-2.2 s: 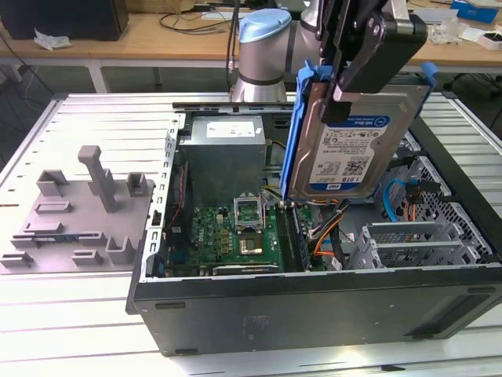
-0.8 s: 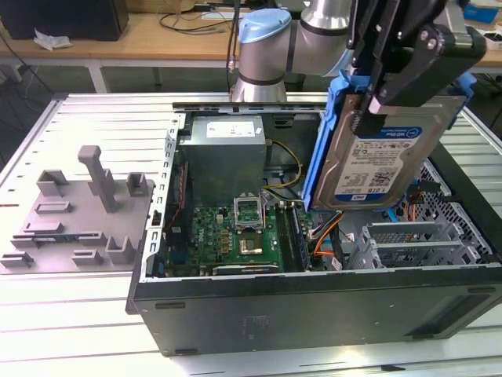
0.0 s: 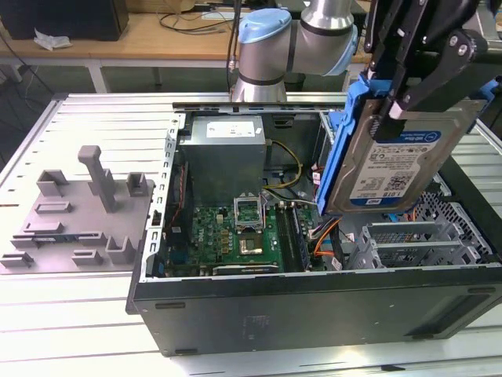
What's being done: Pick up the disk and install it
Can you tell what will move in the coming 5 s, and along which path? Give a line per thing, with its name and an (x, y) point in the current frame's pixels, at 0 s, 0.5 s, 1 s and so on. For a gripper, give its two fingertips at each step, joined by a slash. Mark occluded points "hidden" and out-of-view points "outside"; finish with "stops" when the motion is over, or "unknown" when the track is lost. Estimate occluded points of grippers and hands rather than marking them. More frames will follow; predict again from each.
hard disk in blue caddy: (397, 146) (412, 149) (421, 149) (430, 149) (443, 150) (447, 150) (448, 151) (450, 151) (452, 151) (455, 151) (457, 151)
gripper: (370, 115)/(382, 135) (381, 117)/(392, 137) (395, 117)/(405, 137) (403, 117)/(414, 137) (419, 117)/(431, 137) (423, 118)/(435, 137) (423, 118)/(436, 138) (425, 119)/(438, 139) (428, 119)/(441, 139) (431, 120)/(445, 140) (433, 120)/(447, 140)

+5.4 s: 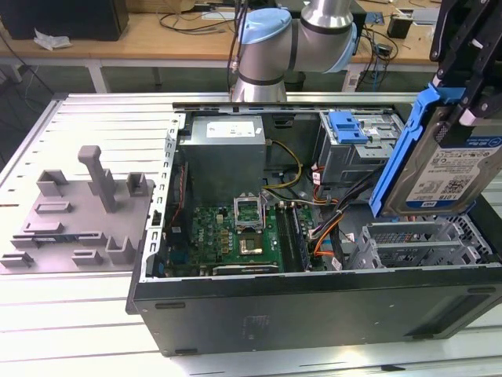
hard disk in blue caddy: (459, 151) (460, 150) (460, 150) (460, 151) (460, 151) (460, 152) (460, 153) (460, 155) (461, 157) (461, 159) (461, 161)
gripper: (433, 119)/(447, 139) (434, 119)/(448, 138) (434, 119)/(448, 139) (434, 120)/(448, 139) (434, 121)/(448, 140) (434, 122)/(448, 141) (434, 122)/(447, 141) (434, 124)/(447, 143) (434, 126)/(448, 145) (435, 129)/(448, 148) (435, 131)/(449, 150)

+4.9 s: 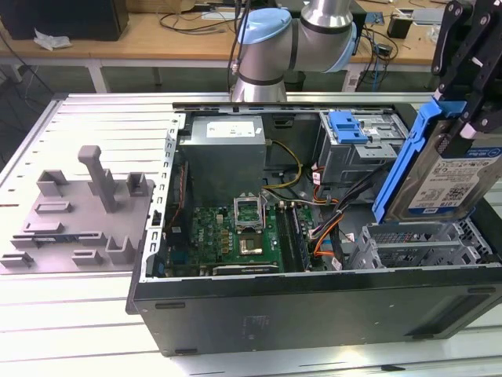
hard disk in blue caddy: (461, 161) (461, 163) (461, 165) (461, 167) (461, 169) (460, 171) (459, 172) (458, 174) (457, 175) (456, 177) (455, 179)
gripper: (435, 130)/(449, 150) (435, 133)/(449, 152) (435, 135)/(448, 155) (434, 137)/(448, 157) (434, 139)/(447, 159) (433, 141)/(447, 160) (432, 143)/(446, 162) (432, 144)/(445, 164) (431, 147)/(443, 166) (430, 148)/(443, 168) (429, 150)/(442, 170)

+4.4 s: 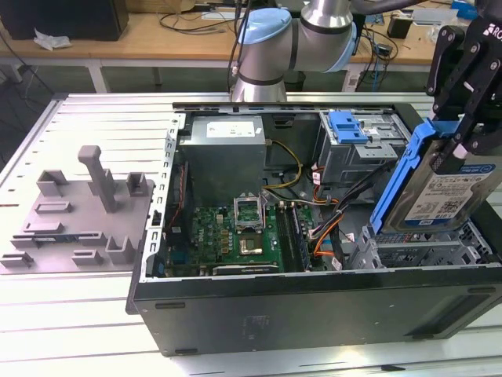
hard disk in blue caddy: (457, 177) (455, 179) (454, 181) (453, 182) (452, 185) (451, 187) (449, 189) stops
gripper: (430, 148)/(443, 168) (429, 150)/(442, 169) (428, 152)/(441, 172) (428, 154)/(440, 174) (427, 157)/(439, 176) (426, 159)/(438, 179) (425, 161)/(437, 181) stops

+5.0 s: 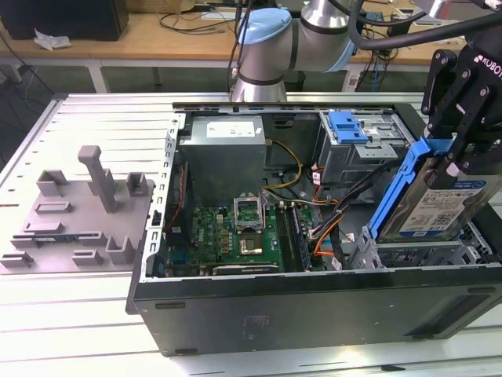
hard disk in blue caddy: (449, 192) (449, 192) (448, 193) (448, 196) (448, 198) (449, 199) (449, 200) (451, 198) (454, 192) (458, 187) (461, 182)
gripper: (426, 163)/(437, 183) (426, 163)/(438, 183) (426, 165)/(438, 185) (427, 168)/(439, 188) (428, 171)/(440, 191) (428, 173)/(440, 193) (429, 174)/(441, 194) (431, 169)/(444, 189) (435, 163)/(448, 183) (438, 158)/(451, 178) (440, 153)/(454, 173)

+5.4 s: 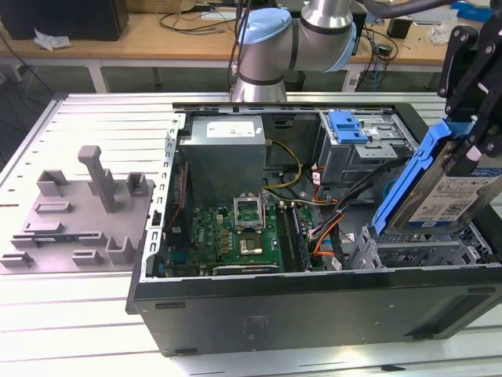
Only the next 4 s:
hard disk in blue caddy: (464, 178) (466, 173) (468, 170) (468, 170) (469, 170) (467, 170) (467, 170) stops
gripper: (442, 149)/(456, 169) (444, 143)/(458, 163) (445, 140)/(459, 159) (445, 140)/(459, 160) (445, 140)/(459, 160) (442, 140)/(456, 160) (443, 140)/(457, 160) stops

